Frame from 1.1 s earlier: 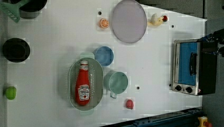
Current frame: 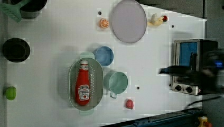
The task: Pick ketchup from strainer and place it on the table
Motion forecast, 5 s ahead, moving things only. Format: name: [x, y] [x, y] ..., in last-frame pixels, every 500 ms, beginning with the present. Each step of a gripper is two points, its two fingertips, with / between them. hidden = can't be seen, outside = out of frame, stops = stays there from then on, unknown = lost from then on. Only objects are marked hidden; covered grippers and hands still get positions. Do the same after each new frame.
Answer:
red ketchup bottle: [83, 85] [83, 85] [83, 85] [83, 85] [83, 85] [85, 84] [101, 83] [119, 71] [156, 52] [174, 64] [162, 66]
black robot gripper: [159, 72]/[164, 71] [124, 76]/[127, 78] [90, 82]/[92, 84] [80, 86]/[87, 86] [75, 87]/[87, 87] [78, 85]/[90, 86] [93, 84]/[106, 86] [111, 74]/[125, 77] [149, 52]/[162, 57] [168, 63]/[179, 69] [159, 63]/[170, 69]

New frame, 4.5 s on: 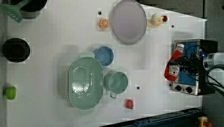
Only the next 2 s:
red ketchup bottle: [174, 64] [163, 66] [152, 67] [145, 68] [145, 68]
black robot gripper: [168, 63]/[180, 69] [160, 63]/[171, 69] [152, 63]/[161, 69] [162, 58]/[171, 66] [196, 47]/[204, 59]

